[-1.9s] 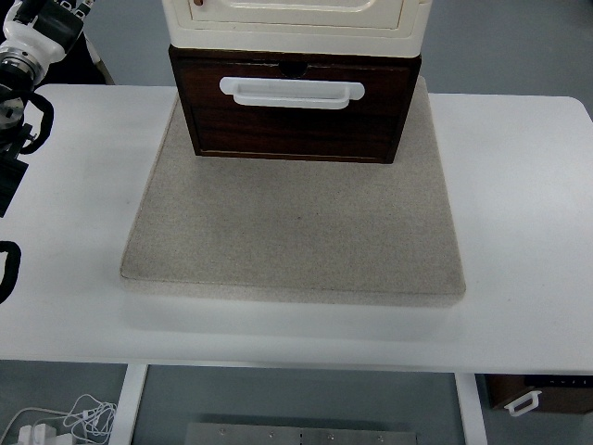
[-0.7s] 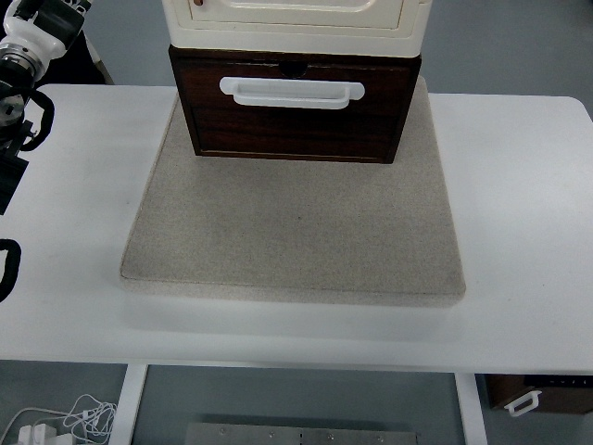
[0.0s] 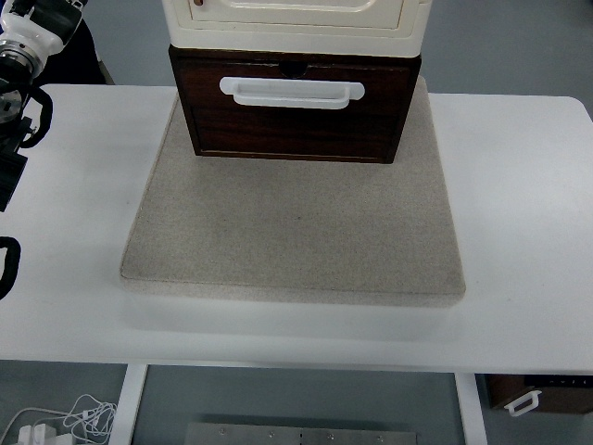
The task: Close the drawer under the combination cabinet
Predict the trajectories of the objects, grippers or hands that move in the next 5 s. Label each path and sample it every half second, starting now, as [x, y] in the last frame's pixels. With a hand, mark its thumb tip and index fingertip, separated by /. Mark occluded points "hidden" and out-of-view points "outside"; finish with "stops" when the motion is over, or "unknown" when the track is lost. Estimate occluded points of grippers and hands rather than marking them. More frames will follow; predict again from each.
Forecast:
dark wooden drawer with white handle: [293, 85] [293, 85] [292, 93] [289, 107] [287, 121] stops
human hand: outside [72, 113]/[88, 125] [183, 115]/[188, 130] [208, 145]/[212, 157] [145, 188]/[158, 195] outside outside outside outside outside outside

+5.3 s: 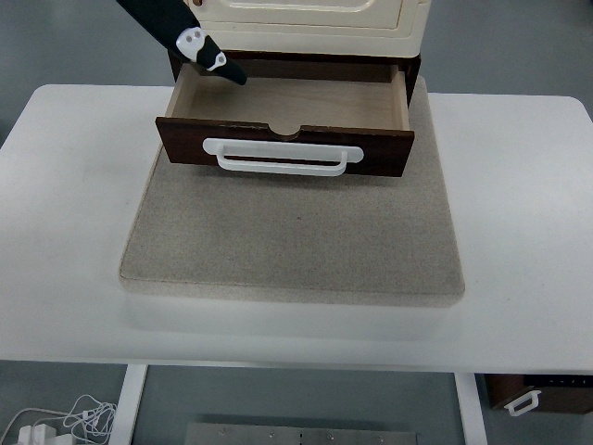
dark wooden drawer with white handle: [287, 121] [287, 121] [287, 121] [287, 121] [287, 121] [287, 121] [287, 121] [286, 117] [286, 110] [287, 103] [288, 97]
black and white robot hand: [244, 82]/[315, 0] [245, 131]/[333, 28] [254, 167]/[346, 81] [265, 206]/[350, 131] [270, 285]/[351, 228] [268, 281]/[340, 231] [266, 264]/[330, 217] [263, 247]/[322, 200] [265, 231]/[321, 183] [272, 211]/[323, 161] [276, 193]/[323, 140]

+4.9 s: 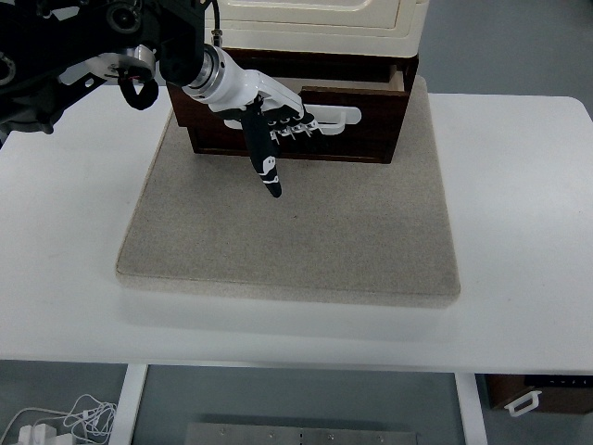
dark wooden drawer with white handle: [288, 98] [289, 95] [290, 91] [290, 87] stops
black and white robot hand: [277, 196]/[325, 143] [272, 186]/[315, 132] [272, 180]/[313, 126] [272, 165]/[310, 113] [267, 160]/[303, 107] [280, 142]/[317, 89] [331, 98]/[372, 36] outside outside outside outside

